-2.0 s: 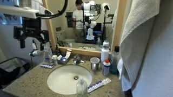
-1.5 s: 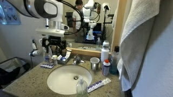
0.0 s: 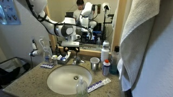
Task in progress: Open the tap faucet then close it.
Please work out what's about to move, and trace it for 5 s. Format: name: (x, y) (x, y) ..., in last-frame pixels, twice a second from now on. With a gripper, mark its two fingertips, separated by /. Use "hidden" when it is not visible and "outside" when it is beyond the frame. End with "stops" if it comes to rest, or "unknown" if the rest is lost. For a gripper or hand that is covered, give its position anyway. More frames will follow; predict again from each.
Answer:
gripper: (77, 55)/(68, 55) (76, 56)/(68, 56) (76, 60)/(68, 60) (78, 59)/(70, 59) (78, 58)/(73, 58) (77, 59)/(76, 59) (77, 59)/(76, 59) (78, 58)/(78, 58) stops

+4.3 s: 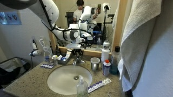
gripper: (79, 58)/(78, 58) (79, 58)/(78, 58) (79, 58)/(78, 58) (79, 58)/(78, 58) (79, 60)/(78, 60) (79, 60)/(78, 60) (79, 59)/(78, 59) (79, 58)/(78, 58) (78, 58)/(77, 58) (75, 60)/(74, 60) (74, 60)/(73, 61)

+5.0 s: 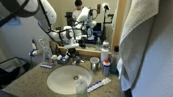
gripper: (74, 60)/(73, 61) (74, 60)/(73, 60) (76, 59)/(70, 58) (76, 57)/(68, 57) (76, 57)/(68, 56) (76, 57)/(68, 56) (76, 57)/(70, 56) (76, 57)/(73, 57) (76, 58)/(73, 57) stops

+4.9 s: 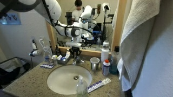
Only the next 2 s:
gripper: (76, 59)/(74, 58) (76, 59)/(74, 59) (76, 62)/(72, 60) (78, 62)/(70, 60) (78, 56)/(70, 54)

